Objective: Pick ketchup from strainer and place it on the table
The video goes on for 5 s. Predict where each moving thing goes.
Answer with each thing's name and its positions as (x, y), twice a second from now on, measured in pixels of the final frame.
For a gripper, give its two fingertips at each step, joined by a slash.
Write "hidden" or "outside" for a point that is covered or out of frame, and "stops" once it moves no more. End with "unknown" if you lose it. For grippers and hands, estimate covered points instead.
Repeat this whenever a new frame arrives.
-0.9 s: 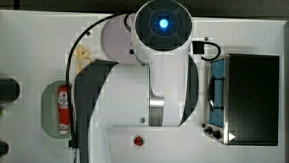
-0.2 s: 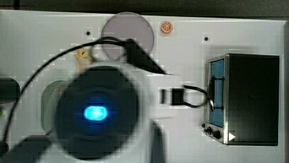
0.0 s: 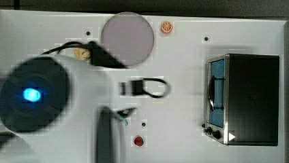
red ketchup bottle: hidden (66, 109) (66, 109) (66, 109) (66, 109) (66, 109) (66, 105) (59, 102) (54, 92) (53, 76) hidden
gripper: (122, 102)/(96, 82) (76, 110)/(51, 100) (50, 112)/(23, 107) (59, 112)/(35, 111) (65, 111)/(43, 112) (75, 110)/(56, 108) (71, 103)/(58, 101) (73, 108)/(60, 106) (50, 99)/(34, 94) (81, 69)/(63, 63) (158, 59)/(142, 53)

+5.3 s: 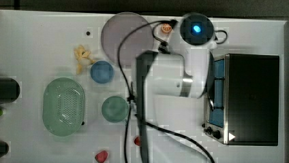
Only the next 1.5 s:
gripper: (183, 63)/(169, 57) (172, 85)/(160, 80) (155, 89)/(142, 86) (159, 90)/(142, 84)

